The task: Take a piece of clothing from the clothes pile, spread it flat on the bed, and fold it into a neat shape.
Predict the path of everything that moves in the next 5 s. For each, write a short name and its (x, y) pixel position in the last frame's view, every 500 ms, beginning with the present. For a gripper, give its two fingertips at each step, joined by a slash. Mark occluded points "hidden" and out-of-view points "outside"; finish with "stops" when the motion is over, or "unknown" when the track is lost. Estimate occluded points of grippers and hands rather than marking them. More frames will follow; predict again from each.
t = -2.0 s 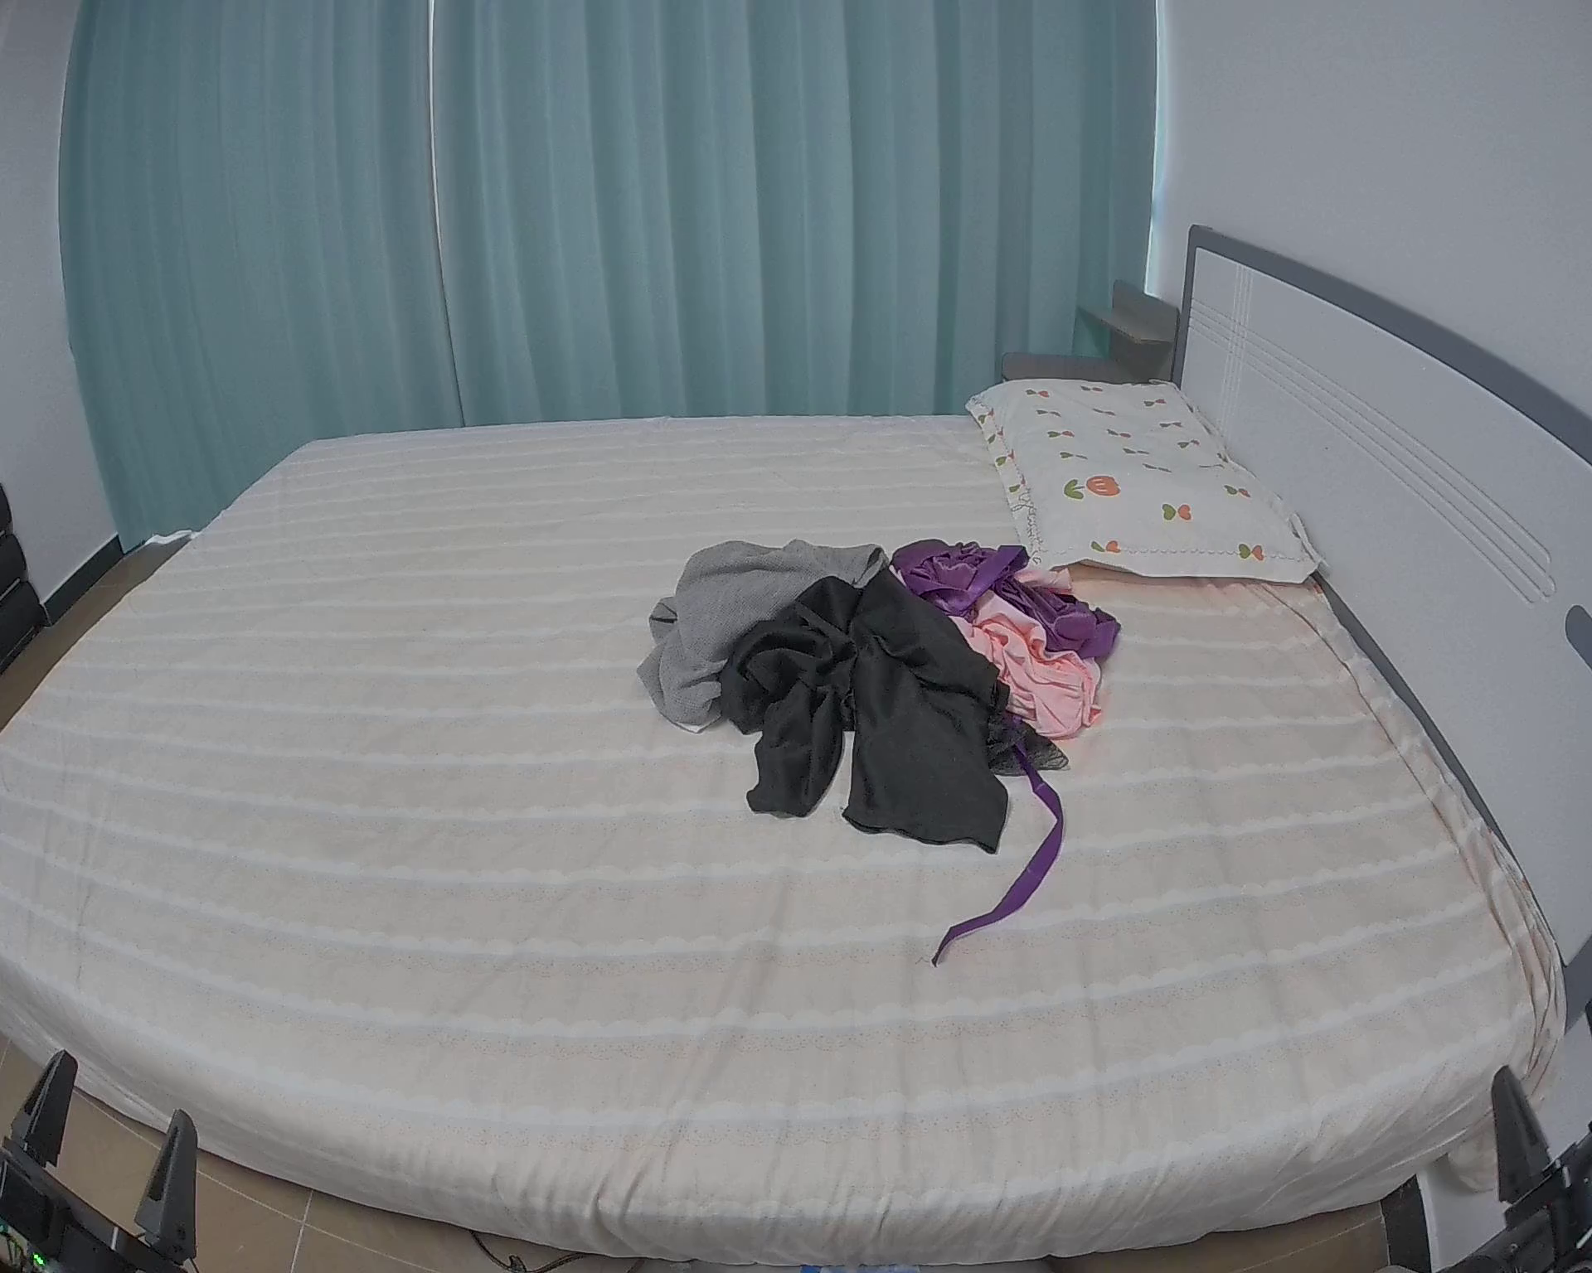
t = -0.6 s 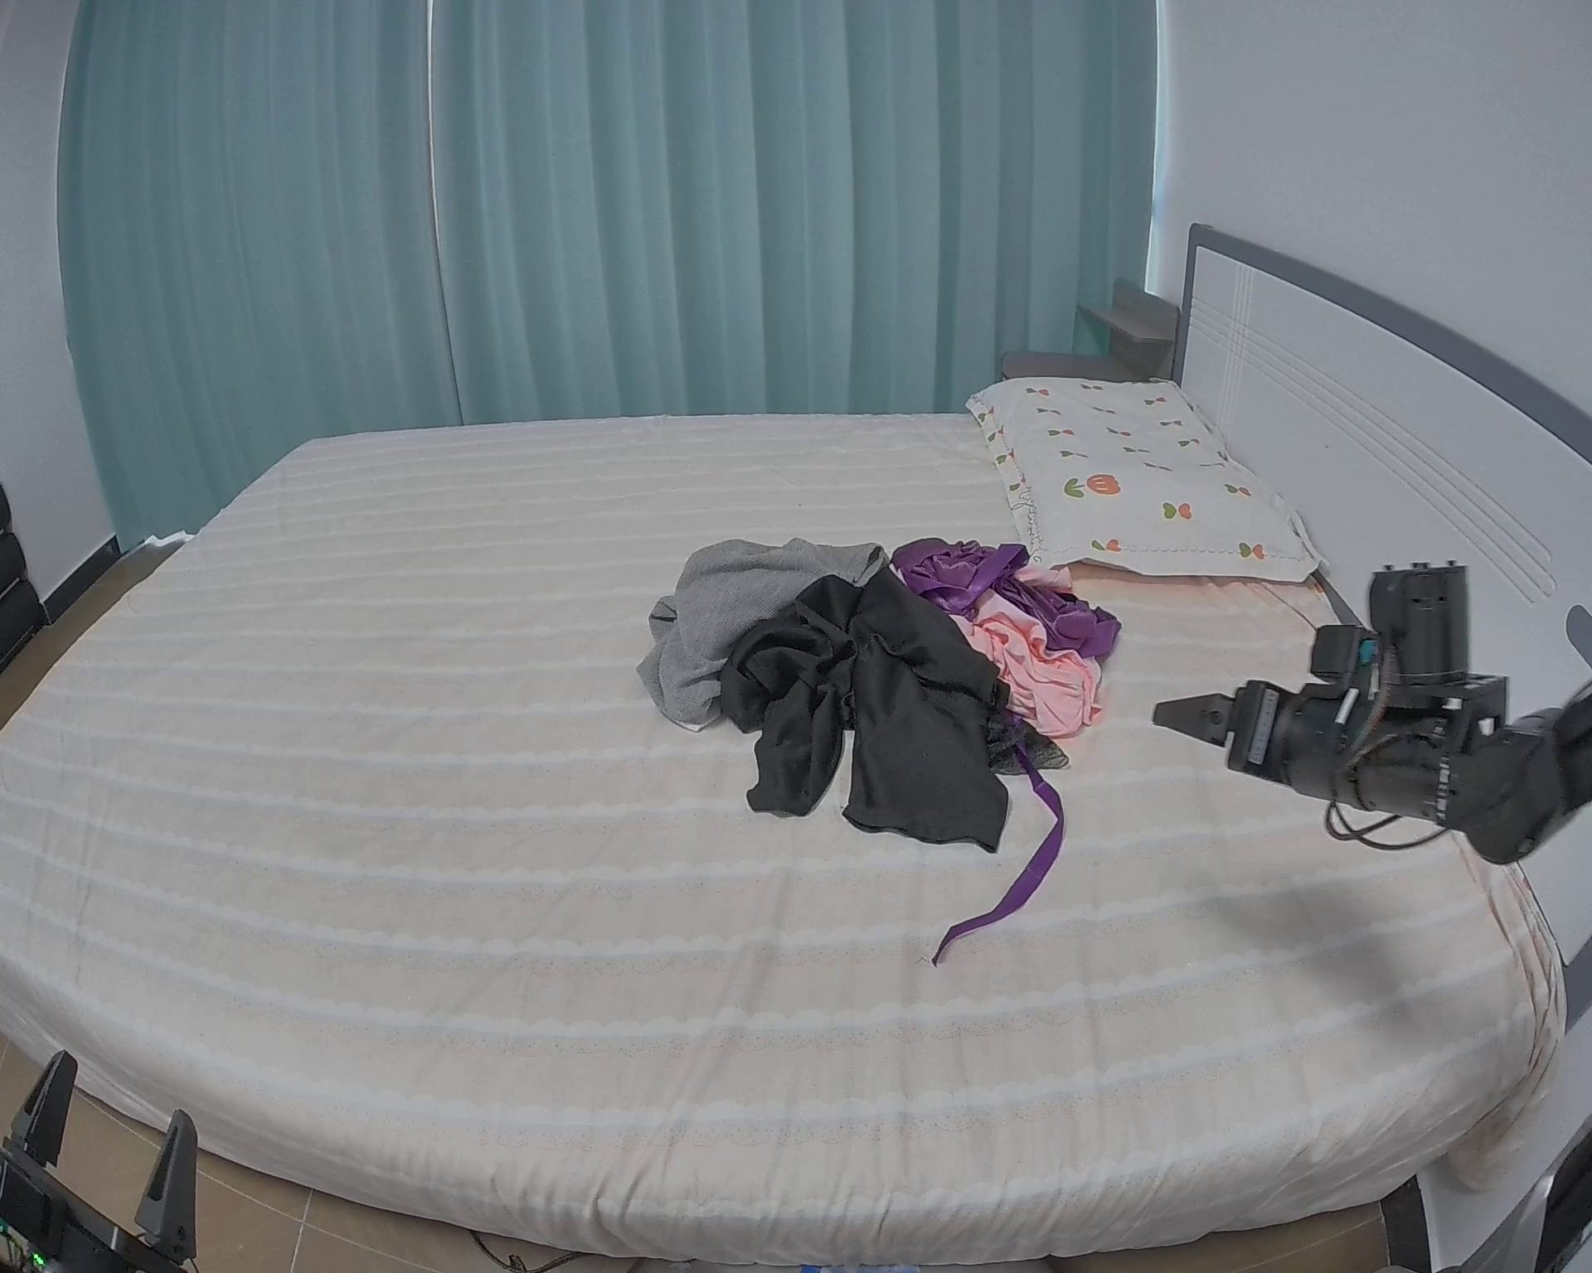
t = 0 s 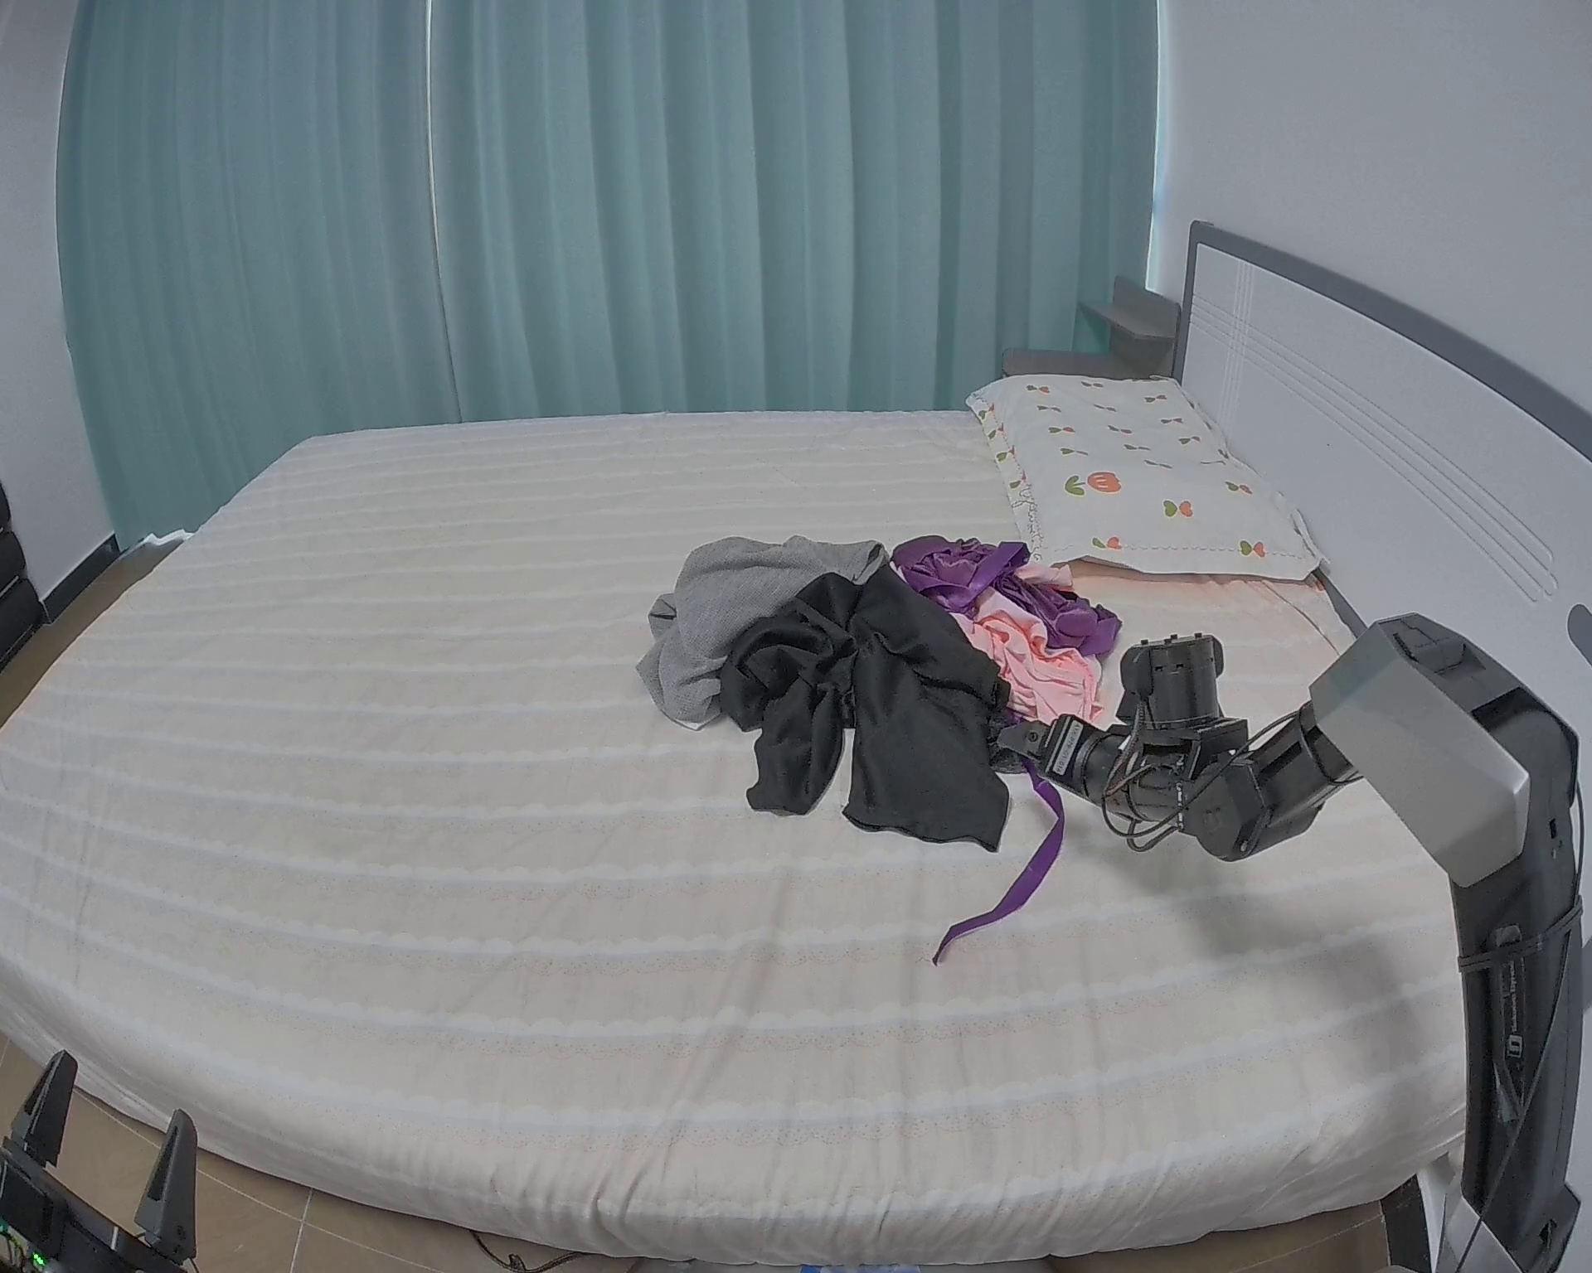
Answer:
black T-shirt: (876, 706) (876, 706) (877, 706) (879, 706) (903, 711) (958, 722) (1013, 734) (1036, 735) (1038, 729) (1040, 721) (1042, 709)
robot's left gripper: (74, 1059)/(185, 1117) (74, 1059)/(185, 1117) (74, 1059)/(185, 1117) (74, 1059)/(185, 1117) (74, 1059)/(185, 1117) (74, 1059)/(185, 1117) (80, 1058)/(193, 1123) (73, 965)/(160, 1034) (305, 975)/(414, 1036) (474, 943)/(598, 986) (651, 891)/(776, 914)
robot's right gripper: (1005, 744)/(1085, 786) (945, 774)/(1024, 810) (923, 783)/(998, 815) (956, 807)/(961, 809) (995, 825)/(999, 828) (1064, 744)/(1069, 747) (1108, 563)/(1111, 566) (1141, 484)/(1143, 488) (1127, 480)/(1129, 484) (1122, 473)/(1125, 477) (1118, 464)/(1121, 469)

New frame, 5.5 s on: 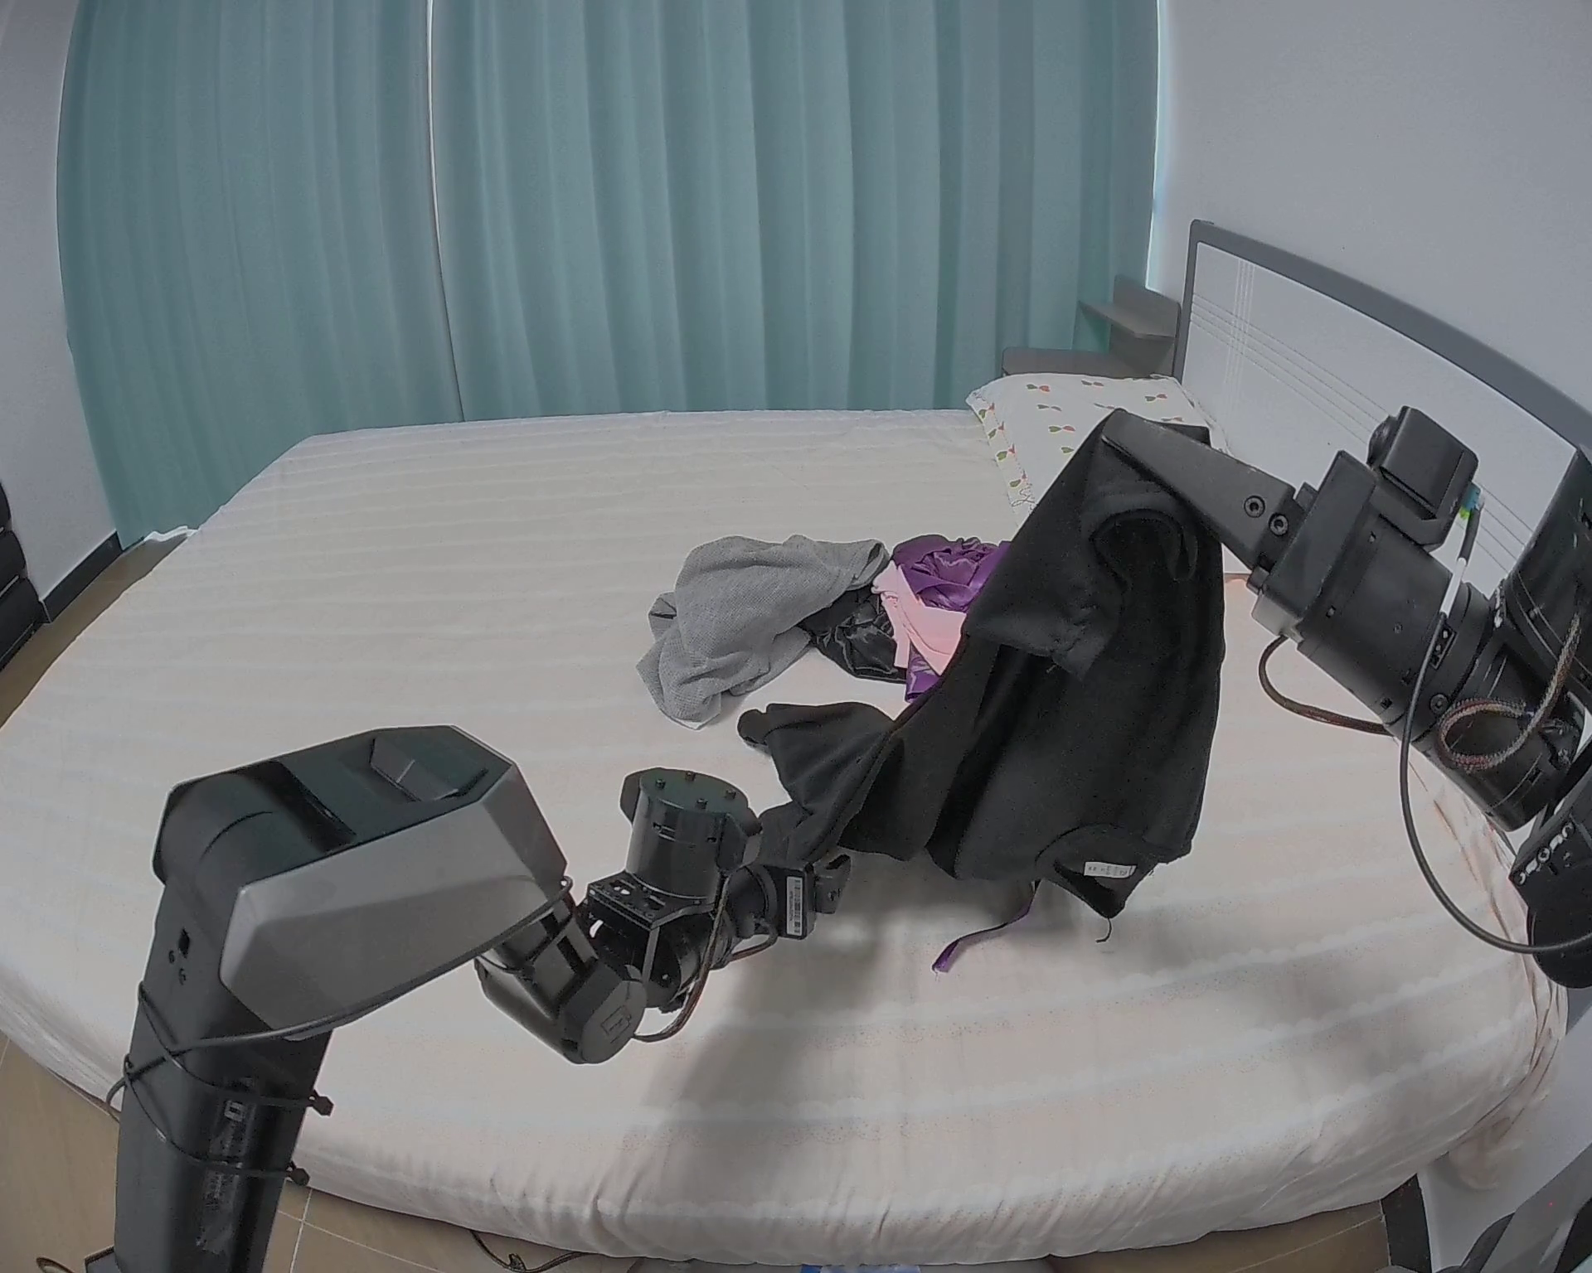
black T-shirt: (1045, 696) (1041, 728) (1004, 766) (943, 807) (903, 855) (895, 869) (897, 861) (899, 845) (910, 830) (959, 838) (1000, 864)
robot's left gripper: (721, 847)/(837, 860) (737, 819)/(745, 818) (663, 781)/(672, 778) (641, 639)/(649, 633) (651, 774)/(658, 768) (641, 818)/(648, 813) (637, 836)/(644, 831) (646, 838)/(653, 832) (644, 829)/(650, 824) stops
robot's right gripper: (1115, 432)/(1117, 437) (1138, 446)/(1141, 451) (1091, 587)/(1095, 590) (1095, 574)/(1099, 577) (1082, 703)/(1086, 706) (1090, 735)/(1094, 739) (1099, 730)/(1103, 734) (1101, 735)/(1105, 738) (1108, 727)/(1112, 730) (1134, 702)/(1138, 705) (1138, 698)/(1141, 702)

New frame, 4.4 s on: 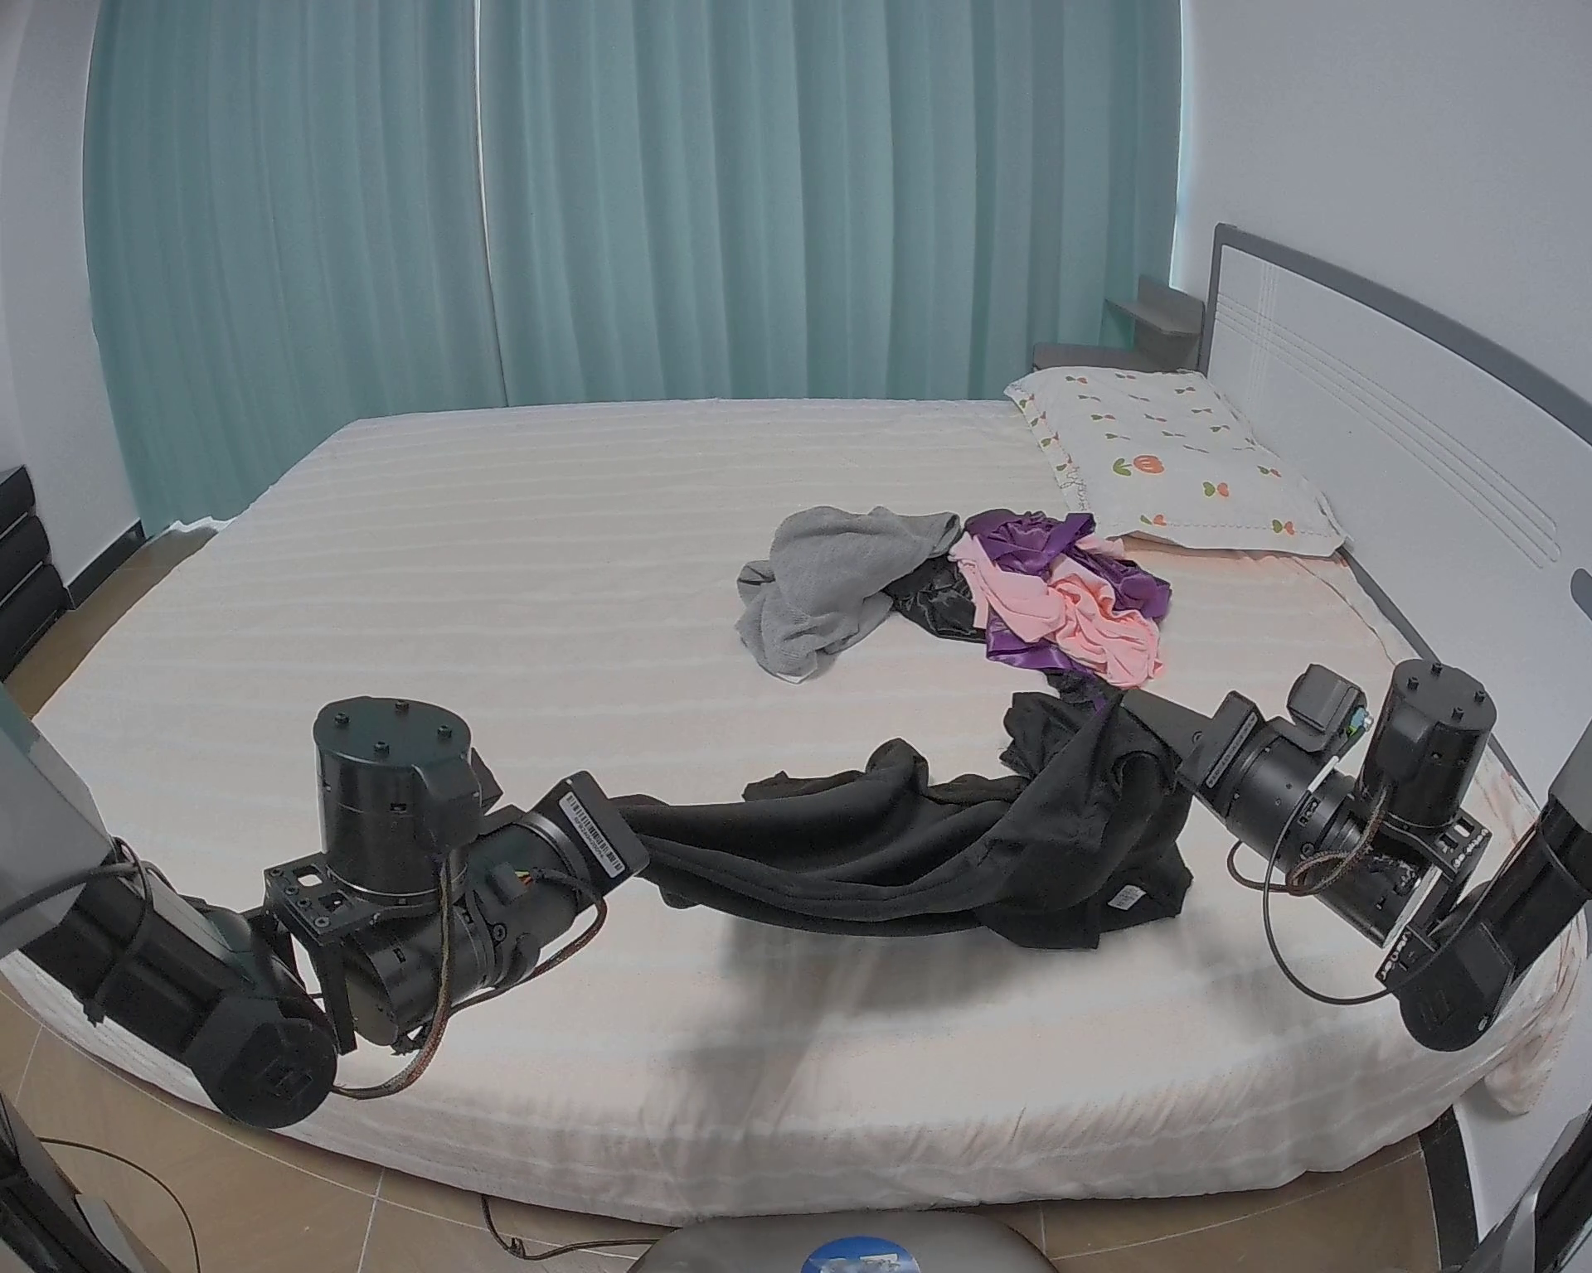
black T-shirt: (950, 833) (995, 860) (1017, 878) (1025, 890) (1024, 899) (1019, 906) (1016, 926) (1007, 880) (953, 748) (940, 701) (935, 786)
robot's left gripper: (638, 821)/(645, 815) (636, 823)/(643, 817) (637, 826)/(644, 821) (637, 827)/(644, 821) (638, 828)/(645, 823) (629, 836)/(636, 830) (619, 859)/(626, 853) (586, 809)/(593, 804) (511, 655)/(518, 648) (561, 509)/(569, 502) (636, 569)/(642, 563)
robot's right gripper: (1132, 704)/(1135, 707) (1138, 697)/(1141, 701) (1134, 703)/(1138, 707) (1130, 710)/(1134, 714) (1127, 716)/(1131, 720) (1133, 727)/(1137, 731) (1174, 759)/(1178, 763) (1234, 678)/(1237, 682) (1355, 439)/(1357, 445) (1315, 301)/(1317, 308) (1185, 412)/(1189, 417)

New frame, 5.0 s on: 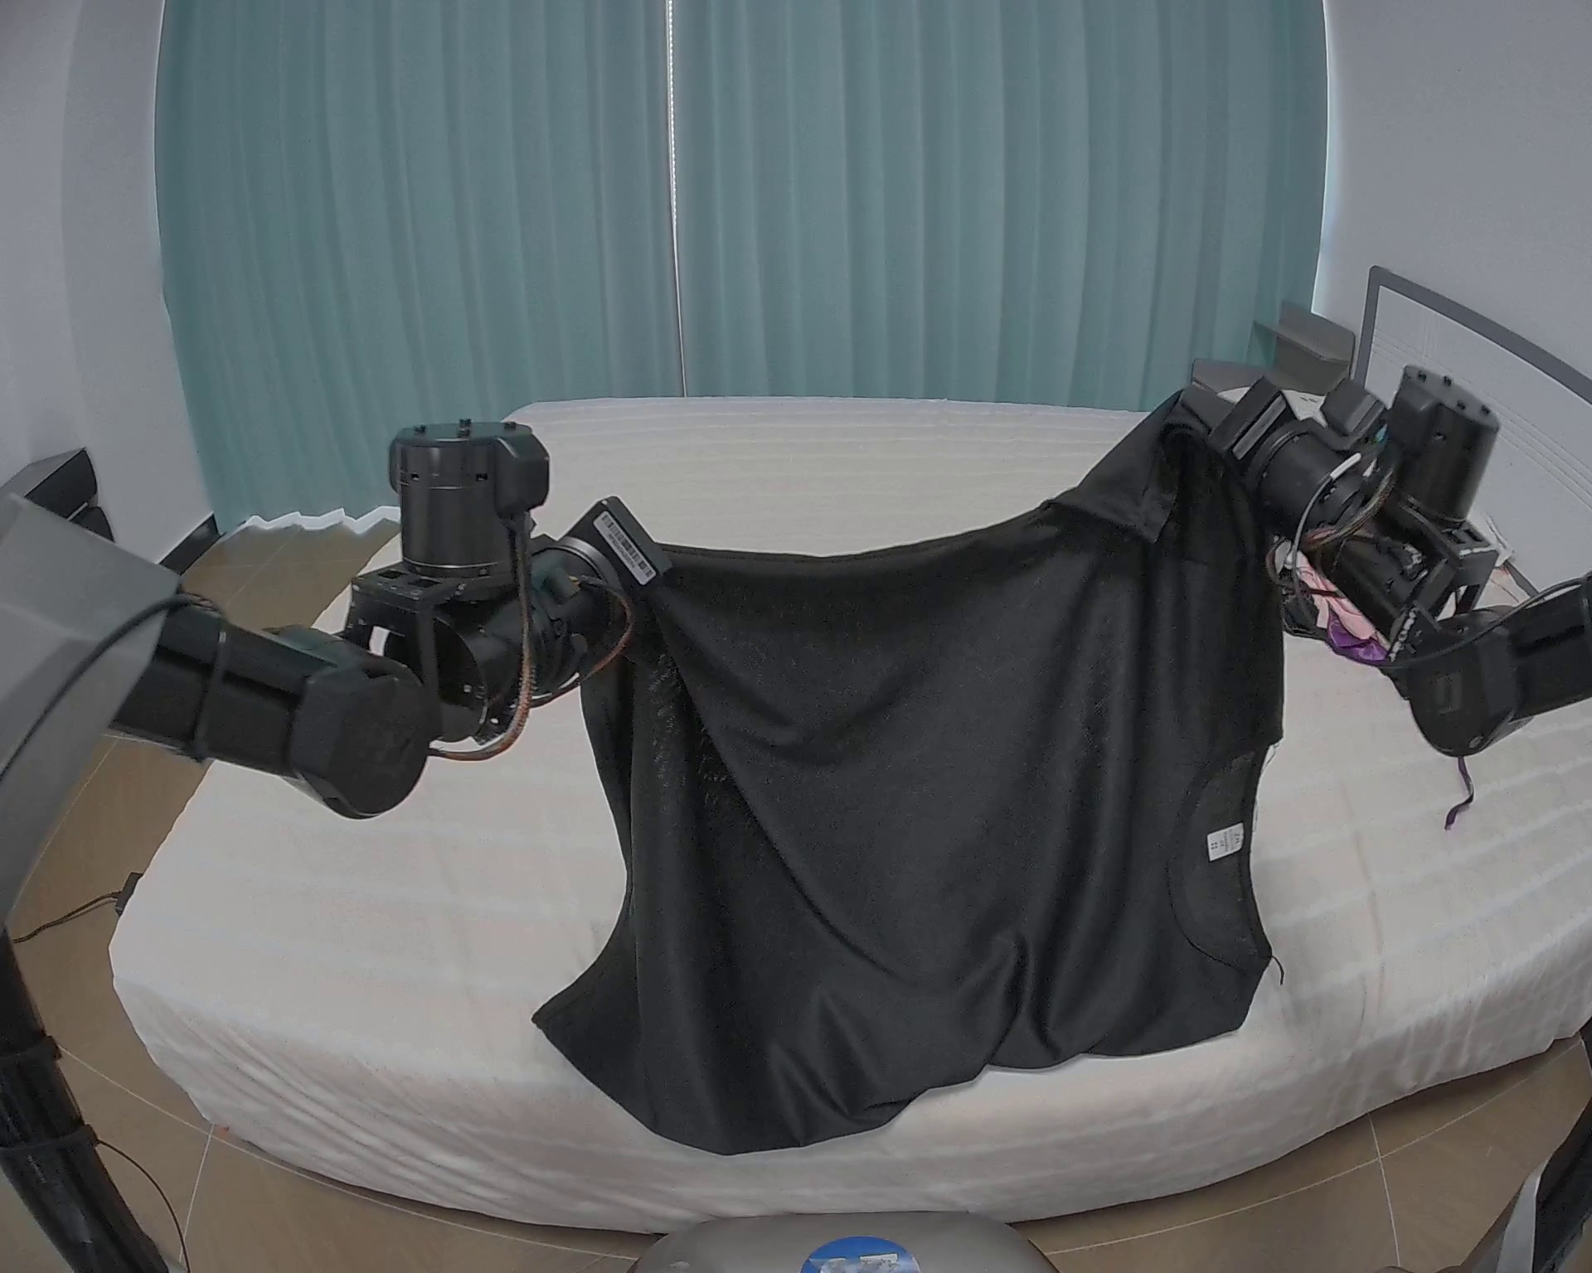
black T-shirt: (935, 786) (898, 937) (899, 963) (900, 989) (900, 994) (900, 994) (900, 994) (913, 974) stops
robot's left gripper: (636, 569)/(642, 563) (682, 688)/(688, 683) (647, 810)/(723, 745) (608, 900)/(688, 831) (567, 893)/(636, 807) (562, 898)/(617, 805) (559, 905)/(614, 811) (559, 901)/(615, 807) (560, 900)/(615, 807) (570, 886)/(627, 796) (650, 854)/(721, 776)
robot's right gripper: (1185, 412)/(1189, 417) (1120, 603)/(1124, 607) (1061, 695)/(1130, 747) (1084, 729)/(1147, 787) (1092, 747)/(1157, 807) (1069, 776)/(1137, 835) (1092, 787)/(1105, 799) (1113, 650)/(1116, 654) (1069, 696)/(1126, 757) (1138, 734)/(1196, 802) (1206, 749)/(1249, 825)

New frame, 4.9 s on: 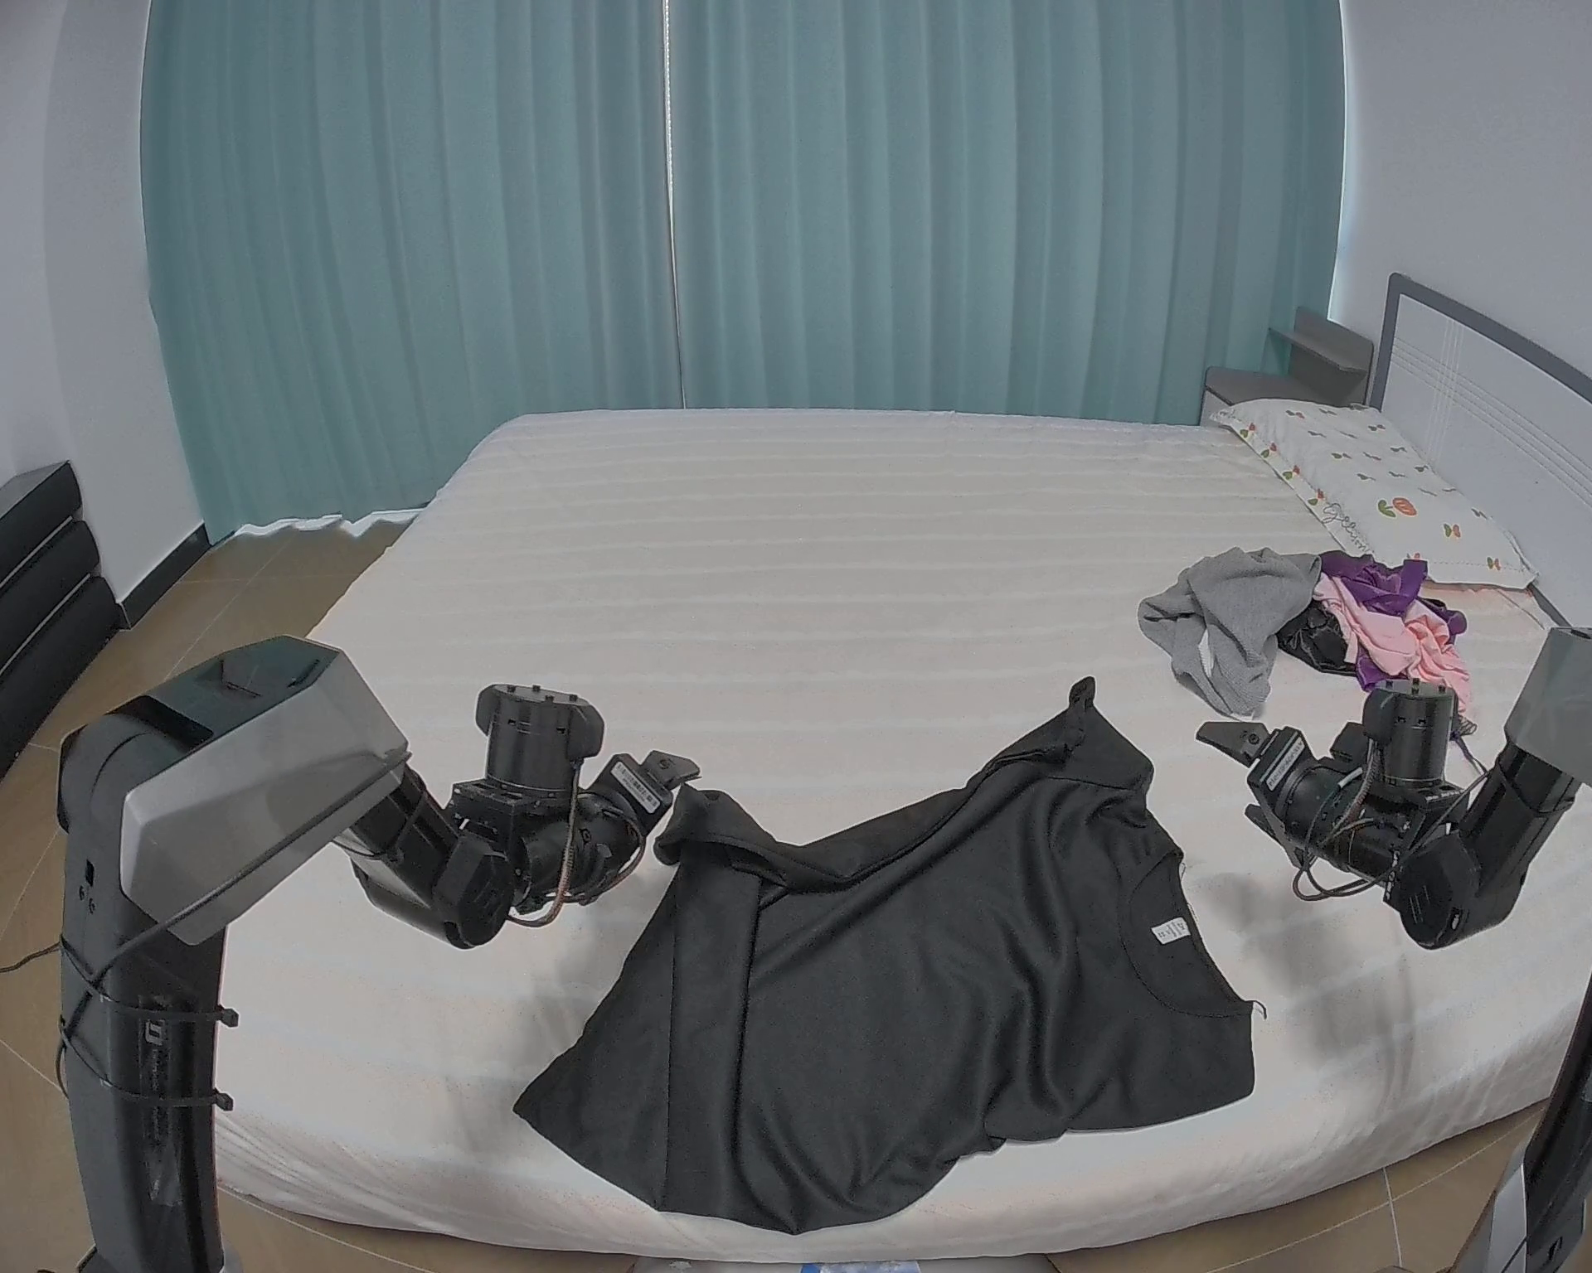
black T-shirt: (913, 980) (913, 980) (893, 960) (866, 915) (866, 923) (866, 927) (866, 904) (866, 879) (824, 877) (798, 873) (795, 852)
robot's left gripper: (628, 857)/(695, 776) (686, 839)/(743, 783) (632, 706)/(636, 701) (576, 668)/(581, 662) (536, 750)/(592, 675) (519, 859)/(577, 772) (521, 947)/(573, 849) (527, 955)/(580, 856) (527, 965)/(582, 866) (501, 984)/(554, 886) (470, 984)/(533, 898)
robot's right gripper: (1202, 739)/(1248, 815) (1201, 773)/(1244, 849) (1191, 783)/(1235, 858) (1169, 801)/(1214, 873) (1168, 809)/(1214, 880) (1173, 817)/(1218, 888) (1174, 836)/(1219, 906) (1168, 842)/(1215, 911) (1173, 834)/(1221, 904) (1176, 880)/(1225, 947) (1168, 891)/(1217, 957)

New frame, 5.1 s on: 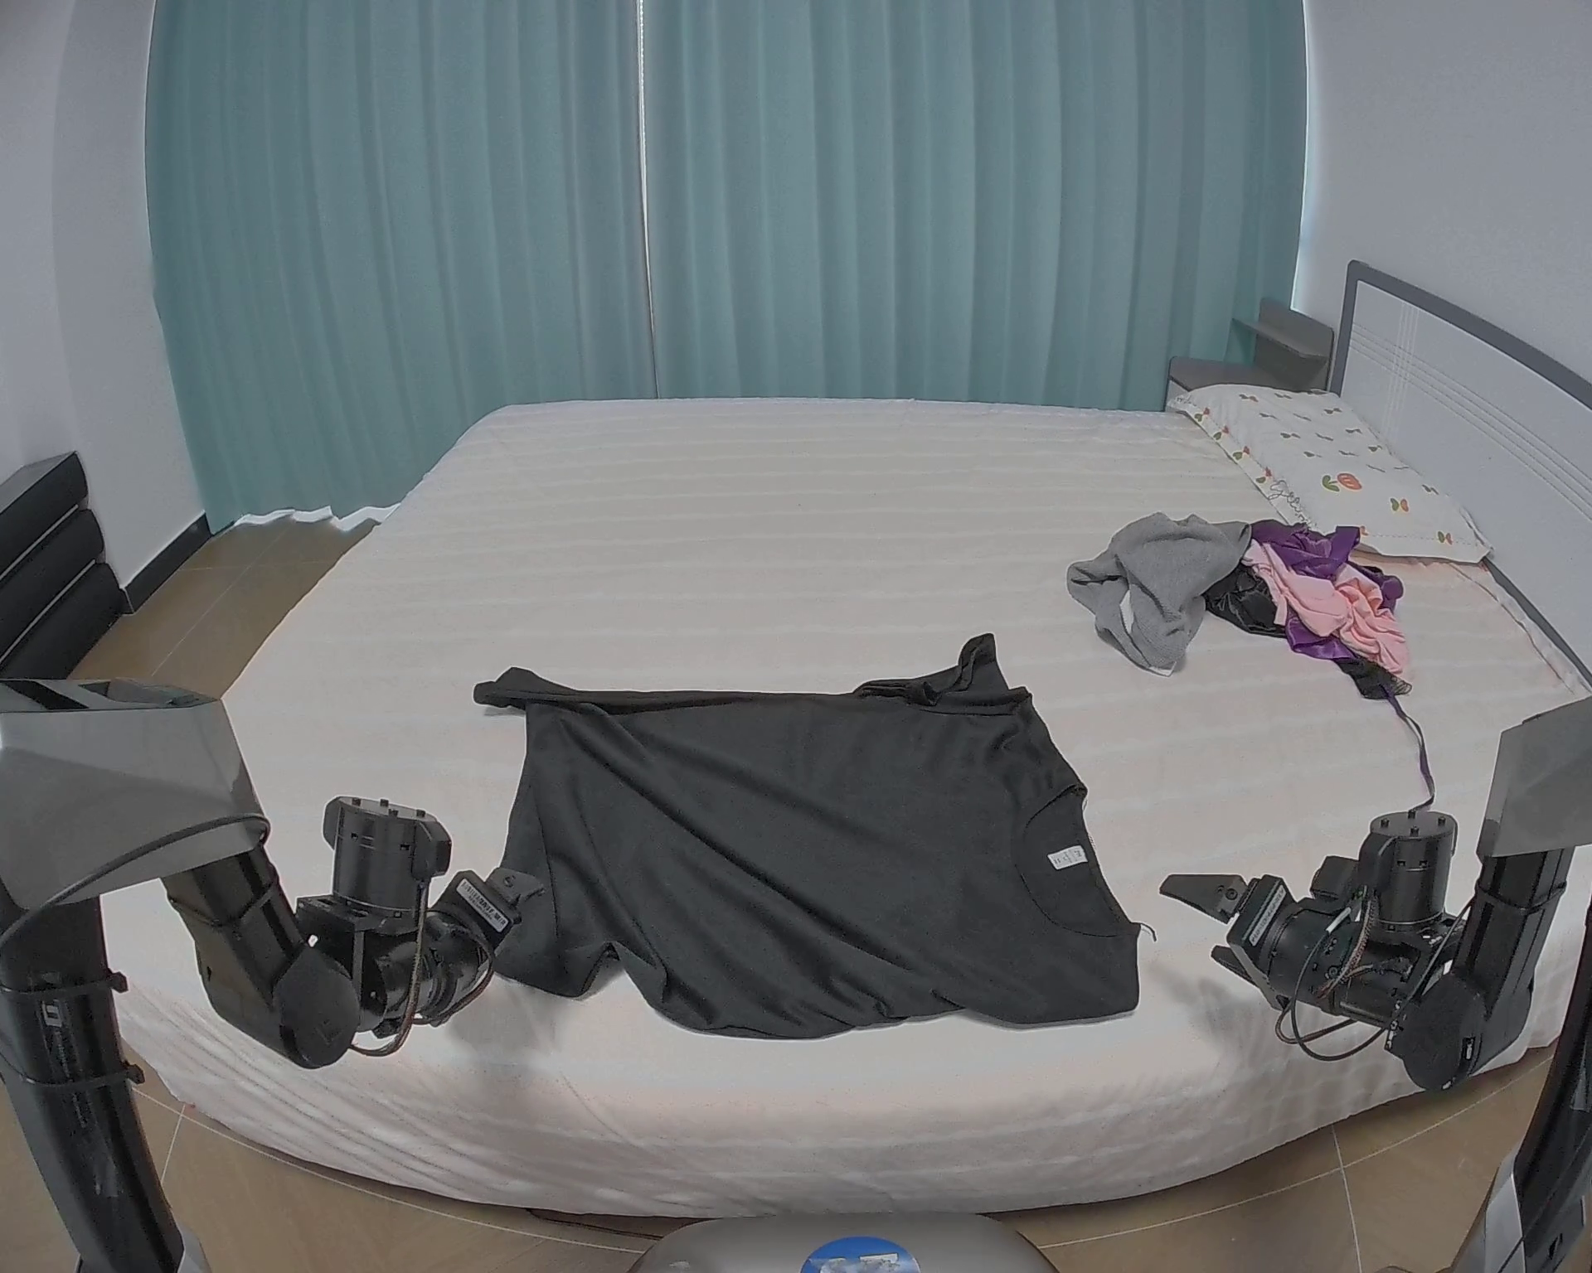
black T-shirt: (796, 845) (796, 843) (789, 843) (781, 848) (776, 851) (774, 852) (770, 848) (763, 830) stops
robot's left gripper: (472, 973)/(536, 890) (463, 944)/(529, 873) (474, 954)/(478, 950) (435, 972)/(439, 969) (395, 970)/(399, 966) (402, 963)/(407, 959) (401, 953)/(405, 949) (407, 935)/(411, 931) (420, 945)/(423, 941) (426, 959)/(429, 954) (428, 962)/(432, 958)
robot's right gripper: (1167, 890)/(1216, 955) (1163, 894)/(1212, 958) (1157, 903)/(1207, 967) (1157, 908)/(1208, 971) (1132, 923)/(1186, 983) (1089, 922)/(1144, 973) (1109, 871)/(1113, 874) (1097, 720)/(1100, 724) (1043, 697)/(1070, 720) (1035, 741)/(1101, 795) (1005, 869)/(1082, 914)

